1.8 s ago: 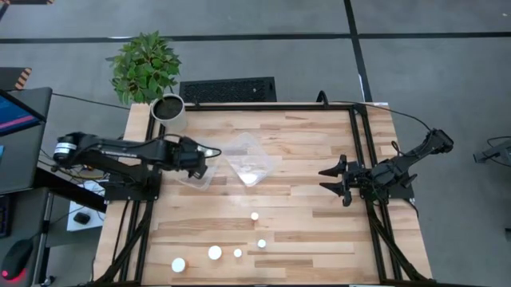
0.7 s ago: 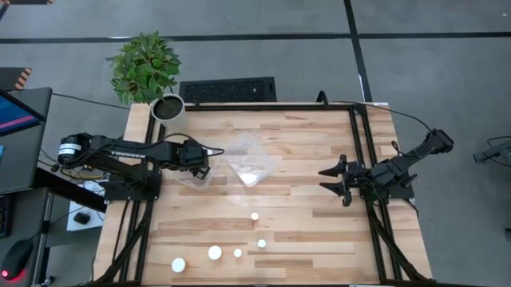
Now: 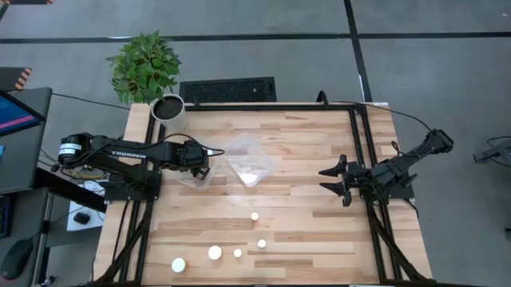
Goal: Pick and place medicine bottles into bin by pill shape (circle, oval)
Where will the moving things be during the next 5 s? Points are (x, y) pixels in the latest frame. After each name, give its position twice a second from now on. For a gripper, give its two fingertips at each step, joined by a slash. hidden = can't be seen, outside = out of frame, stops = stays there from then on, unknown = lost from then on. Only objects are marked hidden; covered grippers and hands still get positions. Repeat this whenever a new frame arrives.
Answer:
left gripper: (191, 159)/(195, 166) (190, 158)/(196, 167) (192, 155)/(198, 167) (206, 158)/(208, 169) (239, 189)/(228, 200) (242, 221)/(234, 237) (241, 241)/(236, 258) (240, 244)/(236, 260) (240, 244)/(236, 260) (240, 246)/(237, 259) (239, 248)/(237, 257)

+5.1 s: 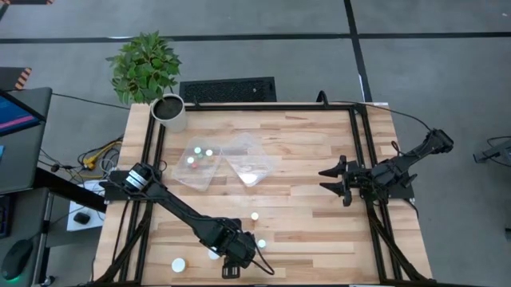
left gripper: (239, 249)/(237, 257) (239, 248)/(237, 256) (238, 221)/(236, 229) (227, 166)/(228, 174) (214, 154)/(217, 162) (208, 157)/(212, 165) (204, 160)/(208, 168) (204, 162)/(208, 169) (204, 161)/(209, 170) (203, 160)/(210, 171) (211, 157)/(216, 170)

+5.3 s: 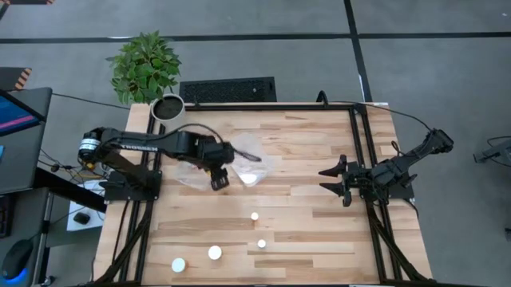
large orange bottle with white cap: (216, 252) (216, 252) (216, 252) hidden (198, 260) hidden hidden hidden hidden hidden hidden
left gripper: (217, 155)/(221, 168) (222, 203)/(216, 217) (219, 219)/(212, 236) (222, 236)/(215, 252) (220, 239)/(214, 255) (211, 243)/(205, 260) (203, 247)/(197, 265) (203, 248)/(198, 266) (202, 250)/(198, 267) (200, 249)/(196, 267) (199, 247)/(196, 264)

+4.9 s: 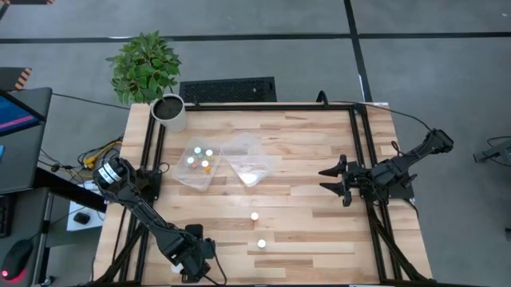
large orange bottle with white cap: hidden hidden (185, 254) hidden hidden hidden hidden (222, 223) (221, 216) stops
left gripper: (199, 247)/(196, 265) (198, 245)/(196, 262) (200, 242)/(197, 260) (192, 248)/(189, 265) (194, 246)/(192, 262) (197, 245)/(194, 258) (210, 231)/(210, 244) (221, 215)/(226, 228) (219, 209)/(228, 219) stops

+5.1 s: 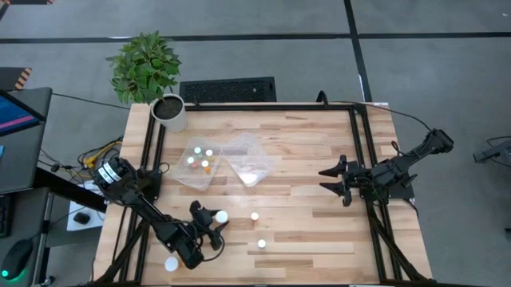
left gripper: (221, 210)/(229, 221) (222, 214)/(230, 230) (223, 215)/(229, 232) (226, 214)/(229, 231) (227, 212)/(229, 229) (226, 211)/(227, 229) (226, 212)/(226, 229) (226, 213)/(225, 229) (226, 215)/(224, 228) (227, 214)/(225, 227) (231, 204)/(230, 216)

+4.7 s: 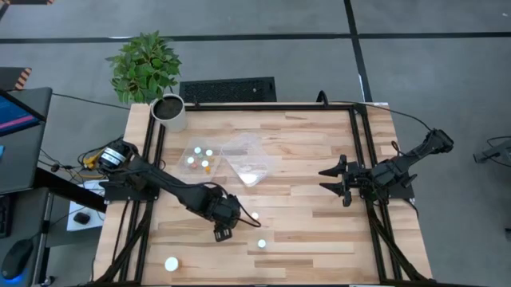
large orange bottle with white cap: hidden hidden (223, 189) (207, 194) hidden hidden hidden hidden hidden (200, 229) (200, 229)
left gripper: (228, 213)/(226, 226) (234, 198)/(233, 210) (244, 148)/(244, 157) (238, 155)/(236, 170) (230, 170)/(228, 186) (223, 185)/(219, 202) (216, 200)/(210, 218) (210, 208)/(207, 225) (204, 215)/(204, 233) (199, 220)/(200, 238) (199, 221)/(200, 237)

